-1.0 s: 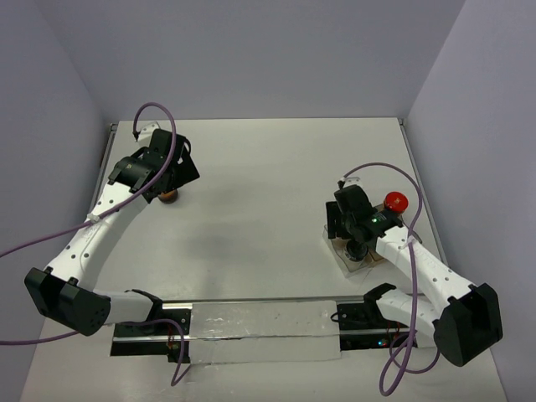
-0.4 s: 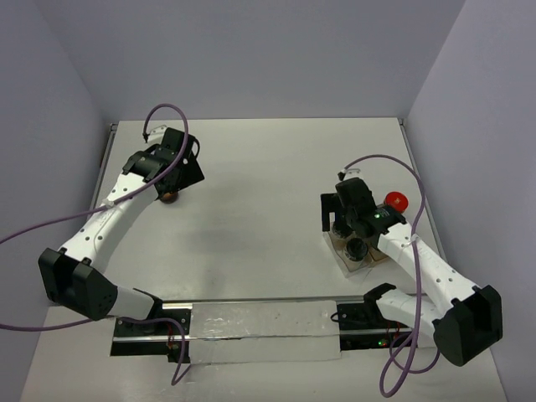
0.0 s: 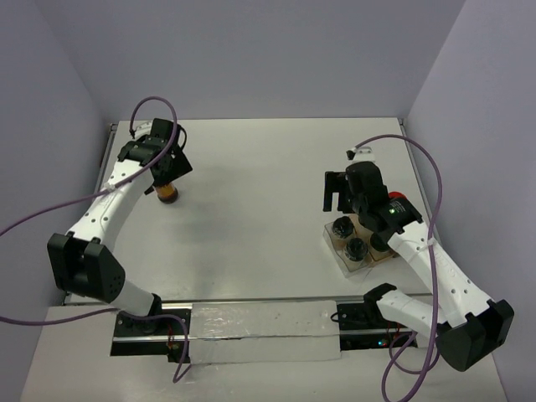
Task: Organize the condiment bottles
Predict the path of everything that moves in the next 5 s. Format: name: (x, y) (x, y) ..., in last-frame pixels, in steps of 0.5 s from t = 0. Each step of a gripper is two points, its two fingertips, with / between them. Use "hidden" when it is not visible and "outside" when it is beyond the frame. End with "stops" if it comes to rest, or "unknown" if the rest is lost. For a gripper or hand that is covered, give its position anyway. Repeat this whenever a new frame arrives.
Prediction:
red-lidded sauce jar: (165, 187) (165, 187) (165, 187) (166, 187) (171, 194) (234, 200) (270, 204) stops
robot's left gripper: (153, 187)/(181, 173) (150, 188)/(174, 173) (149, 188)/(171, 172) (152, 184)/(169, 172) (161, 191)/(181, 182) (234, 187)/(256, 184) (261, 198)/(282, 197) (260, 196)/(288, 196) (225, 166)/(256, 159) (148, 188)/(176, 172) (141, 193)/(170, 176)
robot's right gripper: (326, 198)/(356, 197) (326, 198)/(357, 197) (325, 199)/(356, 198) (325, 199)/(356, 198) (325, 199)/(355, 198) (328, 197)/(359, 196) (339, 196)/(371, 197) (338, 197)/(370, 197) (327, 196)/(359, 195) (272, 199)/(300, 190) (260, 202)/(287, 192)

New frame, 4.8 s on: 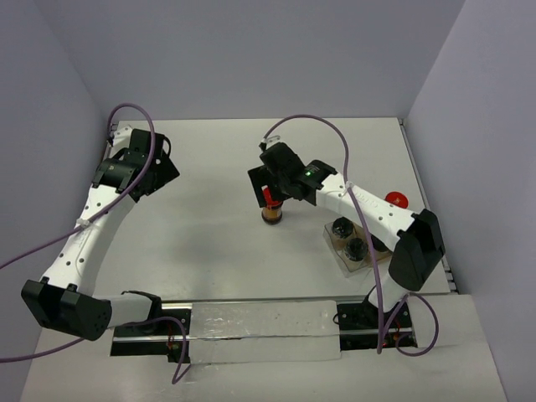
red-lidded sauce jar: (272, 205) (272, 205) (272, 205) (272, 205) (279, 189) hidden hidden (409, 221) (409, 226) (409, 230) (407, 231)
robot's left gripper: (139, 192)/(167, 175) (143, 194)/(171, 177) (145, 195)/(173, 179) (145, 195)/(173, 179) (146, 194)/(174, 178) (149, 190)/(177, 175) (154, 181)/(182, 168) (155, 173)/(184, 161) (155, 172)/(184, 162) (156, 167)/(184, 155) (156, 166)/(184, 154)
robot's right gripper: (262, 198)/(289, 188) (259, 205)/(285, 194) (258, 207)/(283, 197) (262, 207)/(282, 199) (270, 193)/(292, 185) (352, 176)/(380, 177) (399, 219)/(429, 224) (399, 212)/(425, 223) (405, 216)/(429, 229) (404, 219)/(427, 232) (399, 224)/(421, 236)

